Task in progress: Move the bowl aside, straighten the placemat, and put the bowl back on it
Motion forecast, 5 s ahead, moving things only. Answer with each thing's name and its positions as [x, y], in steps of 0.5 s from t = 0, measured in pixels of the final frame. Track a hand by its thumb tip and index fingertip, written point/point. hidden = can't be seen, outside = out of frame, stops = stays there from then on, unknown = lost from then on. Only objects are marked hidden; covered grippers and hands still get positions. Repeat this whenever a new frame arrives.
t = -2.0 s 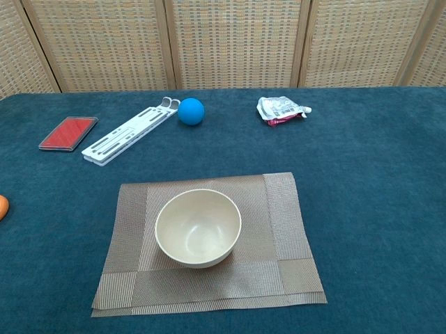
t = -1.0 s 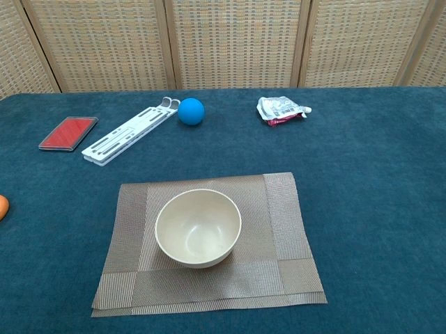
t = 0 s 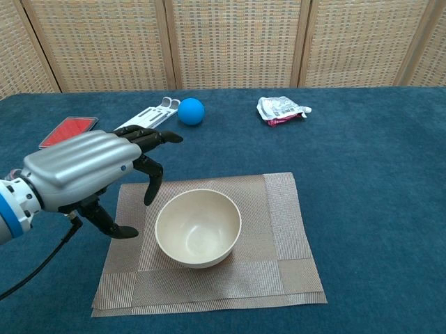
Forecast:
beige bowl: [198, 228] [198, 228] [202, 219] [144, 177] [39, 152] [21, 180] [38, 187] [40, 195] stops
left robot hand: [136, 233]/[147, 203] [144, 247]/[157, 220] [168, 248]/[171, 239] [121, 210]/[127, 196] [21, 184]/[21, 169] [0, 207]/[10, 188] [3, 203]/[37, 170] [7, 201]/[42, 148] [46, 223]/[68, 192] [93, 271]/[103, 262] [86, 287]/[97, 279]

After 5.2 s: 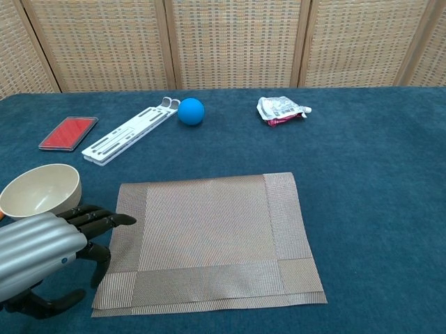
brown woven placemat: [208, 242] [208, 242] [208, 242] [208, 242] [209, 242] [210, 241] [211, 240] [213, 239] [211, 236] [213, 207] [212, 200]
left robot hand: [84, 293]/[94, 286] [89, 299]/[100, 292] [88, 302]/[100, 294] [90, 305]/[102, 297] [96, 305]/[105, 298] [104, 301]/[109, 298] [107, 284]/[110, 282] [116, 224]/[120, 220] [140, 164]/[143, 161] [155, 115]/[157, 112] [145, 103]/[155, 78]

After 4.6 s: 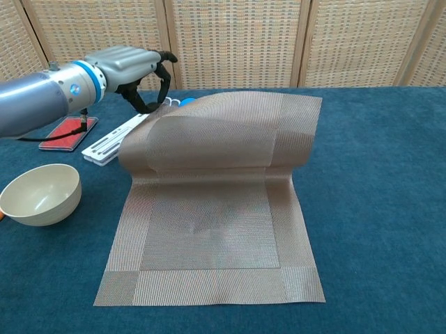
brown woven placemat: [213, 200] [212, 200] [210, 200] [210, 200] [210, 200] [210, 200] [210, 200] [210, 200] [210, 200] [211, 198] [206, 193]
left robot hand: [157, 106]/[160, 102] [142, 102]/[154, 72] [120, 104]/[142, 50] [83, 126]/[111, 60] outside outside outside outside outside outside outside
right robot hand: outside outside outside outside outside [432, 278]/[412, 177] [368, 311]/[319, 212] [327, 315]/[288, 228] [300, 310]/[269, 229] [291, 300]/[267, 232] [284, 263]/[262, 218]

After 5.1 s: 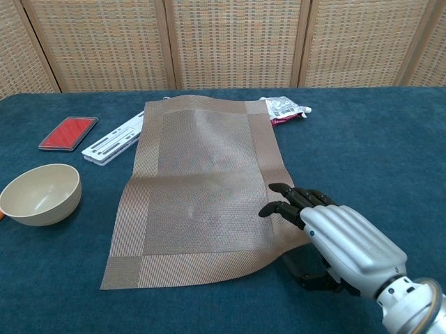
brown woven placemat: [204, 191] [205, 192] [205, 192] [206, 193] [225, 200] [268, 210] [298, 214] [318, 206] [330, 203] stops
left robot hand: outside outside outside outside outside outside outside outside outside [75, 141]/[117, 58] [125, 165]/[168, 96]
right robot hand: [283, 255]/[261, 214] [286, 262]/[275, 239] [286, 258]/[287, 251] [295, 252]/[295, 245] [328, 241]/[328, 234] [398, 228]/[395, 219] [443, 213]/[437, 202] outside outside outside outside

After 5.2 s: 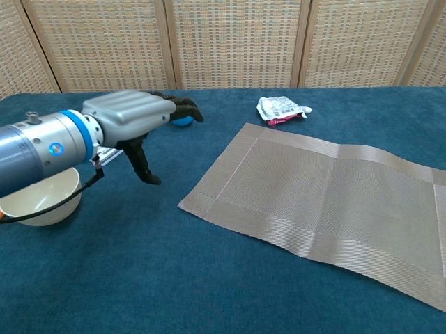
brown woven placemat: [330, 205] [330, 205] [331, 205] [331, 204] [330, 204] [320, 207] [306, 217] [300, 233] [300, 240] [294, 242] [293, 243]
left robot hand: [159, 182]/[201, 120] [177, 208]/[214, 161] [182, 211]/[213, 174] [196, 204]/[217, 183] [206, 189]/[218, 183] [198, 181]/[208, 176] [182, 195]/[193, 191] [176, 239]/[191, 235] [172, 261]/[202, 245] [131, 273]/[214, 206] [64, 224]/[119, 162]

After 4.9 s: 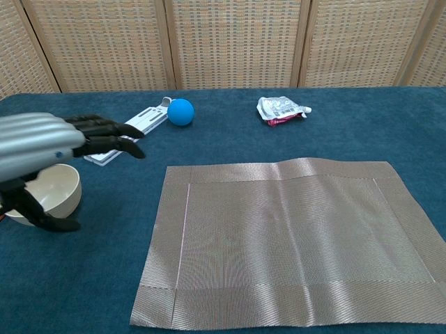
beige bowl: [40, 195] [40, 195] [40, 195] [40, 195] [55, 190] [80, 186] [136, 166] [247, 189] [295, 205] stops
left robot hand: [77, 225]/[143, 157] [13, 216]/[24, 186] [0, 222]/[4, 202] [10, 221]/[13, 211] [30, 219]/[33, 213] [49, 209]/[52, 205] [102, 188]/[106, 183] [212, 207]/[216, 202] [258, 228]/[270, 215] [179, 201]/[220, 139] [95, 166]/[128, 95]

